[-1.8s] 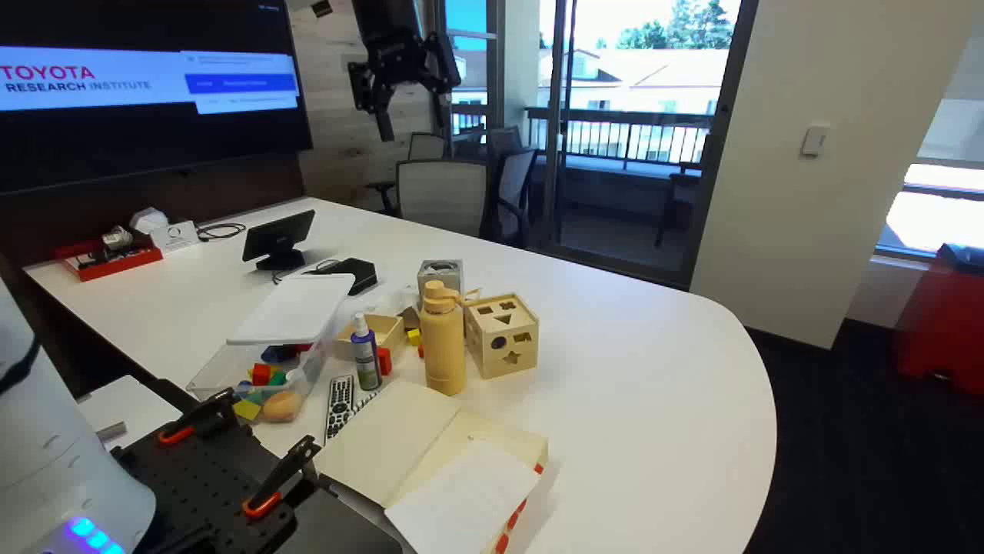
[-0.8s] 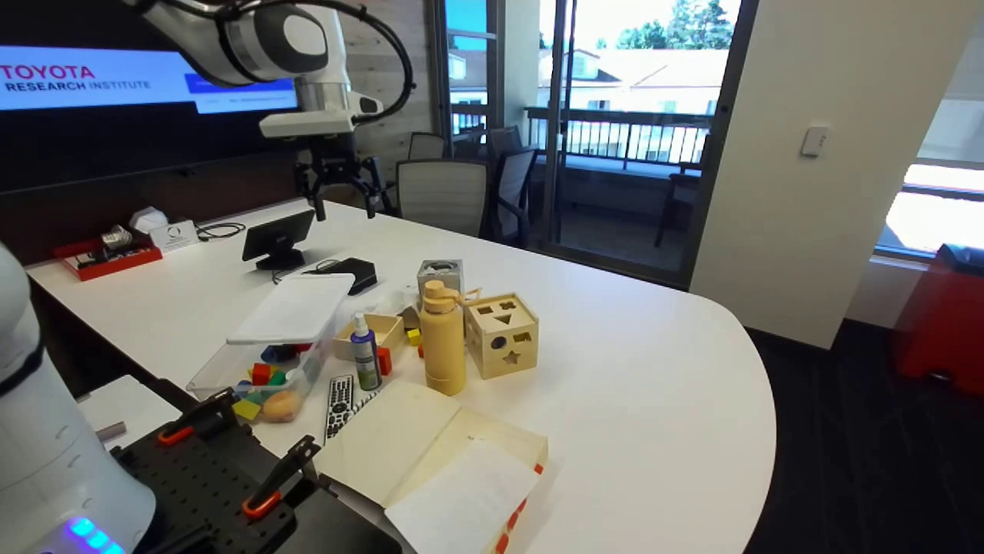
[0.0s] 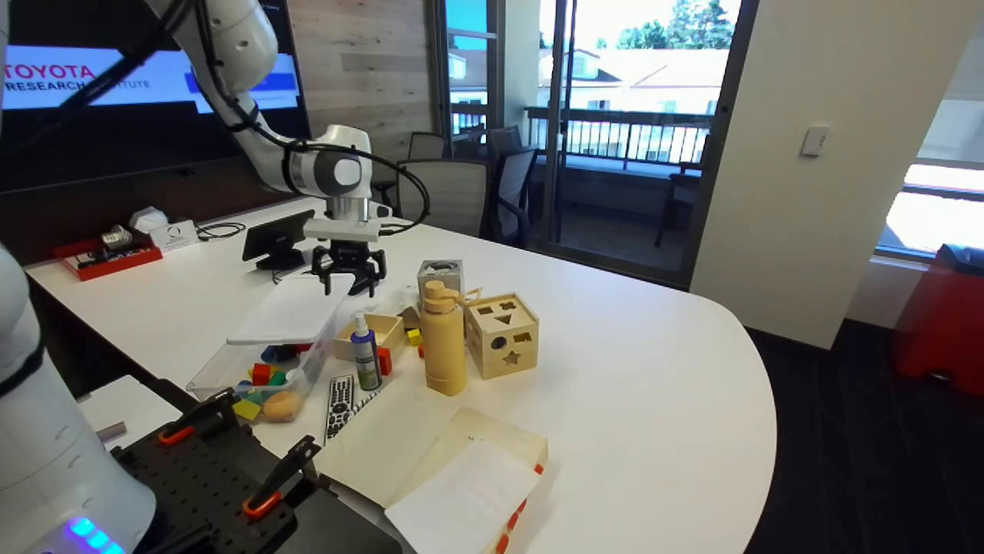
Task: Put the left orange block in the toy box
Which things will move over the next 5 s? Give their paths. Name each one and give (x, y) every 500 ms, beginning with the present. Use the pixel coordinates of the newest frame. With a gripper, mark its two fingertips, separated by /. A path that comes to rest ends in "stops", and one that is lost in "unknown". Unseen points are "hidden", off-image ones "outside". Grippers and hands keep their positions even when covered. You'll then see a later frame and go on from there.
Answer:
gripper: (371, 295)/(331, 294) (396, 306)/(359, 302) (398, 332)/(362, 327) (398, 341)/(363, 336) (402, 342)/(367, 337) (400, 342)/(365, 339) (400, 341)/(365, 338) (399, 346)/(364, 344) (401, 348)/(365, 347) (398, 352)/(362, 350) (399, 357)/(364, 355)

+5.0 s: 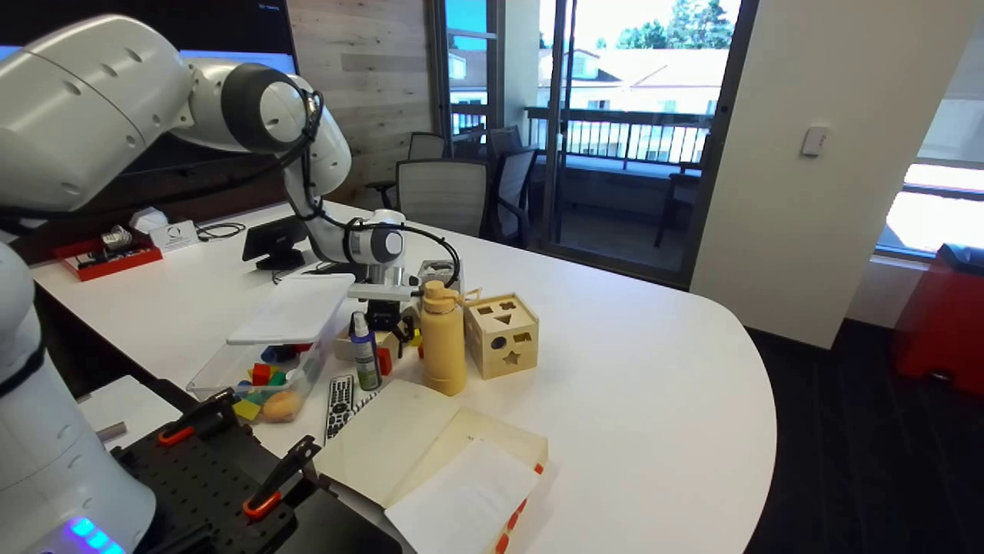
orange block: (384, 360) (384, 358) (385, 352) (390, 317) (414, 284) (445, 269) (464, 277) (478, 284) (481, 290) (484, 295) (484, 299)
gripper: (399, 357)/(364, 355) (393, 361)/(371, 360) (392, 351)/(380, 351) (396, 315)/(383, 316) (419, 281)/(406, 283) (455, 263)/(443, 265) (479, 269)/(467, 271) (485, 283)/(472, 286) (488, 287)/(475, 290) (490, 291)/(478, 293) (490, 296)/(478, 299)

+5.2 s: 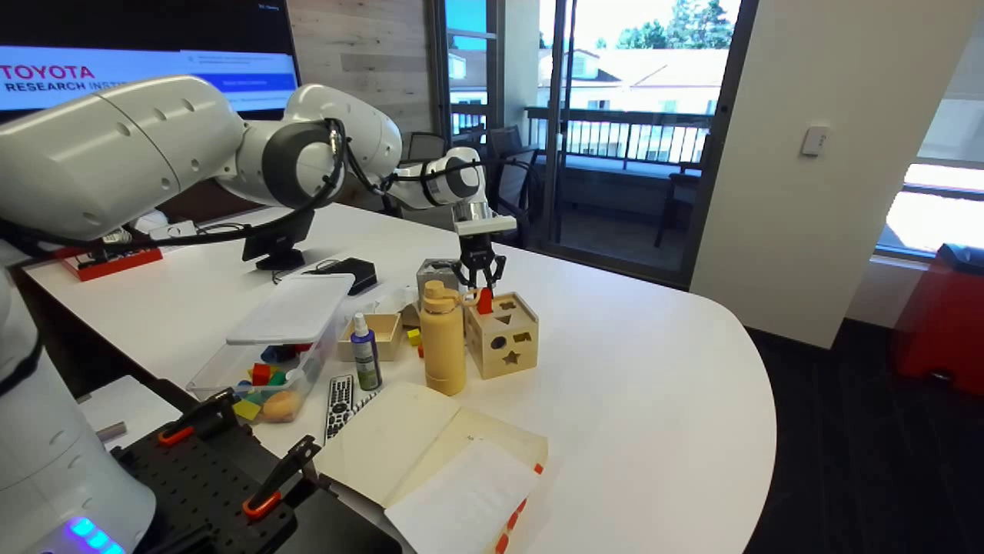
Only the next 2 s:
gripper: (490, 299)/(478, 301) (490, 300)/(478, 302) (498, 291)/(470, 297) (501, 272)/(467, 277) (507, 231)/(471, 233)

